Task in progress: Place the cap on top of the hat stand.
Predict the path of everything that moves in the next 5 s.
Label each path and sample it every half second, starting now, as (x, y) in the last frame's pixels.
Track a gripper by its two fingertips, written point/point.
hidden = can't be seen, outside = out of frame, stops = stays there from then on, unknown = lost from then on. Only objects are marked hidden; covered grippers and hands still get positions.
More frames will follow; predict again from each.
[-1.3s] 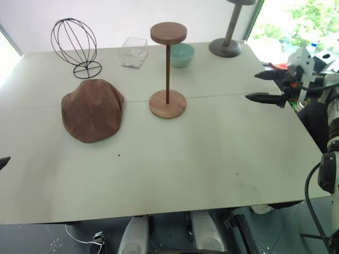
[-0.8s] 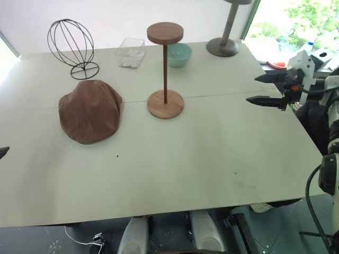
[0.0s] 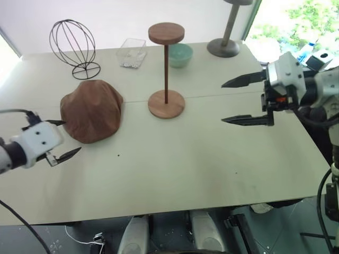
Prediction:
brown flat cap: (92, 111) (98, 109) (102, 102) (95, 83) (87, 64) (83, 52) (164, 15) (174, 28) (179, 44) (175, 51) (173, 51)
left gripper: (66, 122)/(82, 147) (82, 121)/(94, 142) (92, 111)/(100, 129) (82, 90)/(88, 104) (72, 70)/(76, 78) (75, 29)/(78, 33) (113, 7)/(115, 12) (144, 26)/(145, 34) (147, 37)/(154, 59) (127, 54)/(140, 85) (90, 67)/(95, 91)
right gripper: (221, 86)/(221, 120) (212, 88)/(212, 124) (210, 86)/(209, 123) (214, 82)/(212, 119) (217, 78)/(215, 115) (239, 57)/(231, 92) (272, 18)/(260, 47) (277, 5)/(264, 31) (263, 20)/(250, 46) (241, 44)/(229, 74) (208, 61)/(197, 96)

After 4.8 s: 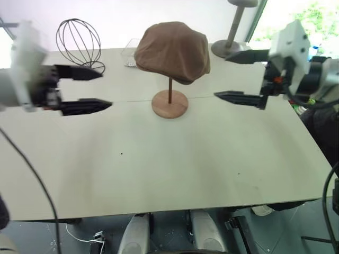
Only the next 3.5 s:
left gripper: (103, 75)/(113, 104) (87, 60)/(92, 83) (86, 55)/(91, 75) (88, 56)/(95, 76) (88, 55)/(96, 74) (89, 52)/(97, 72) (80, 55)/(88, 75) (58, 55)/(66, 76)
right gripper: (224, 59)/(213, 94) (197, 58)/(184, 88) (182, 55)/(171, 78) (172, 59)/(171, 72) (180, 61)/(182, 71) (190, 68)/(185, 85) (229, 75)/(224, 92) (266, 50)/(265, 60)

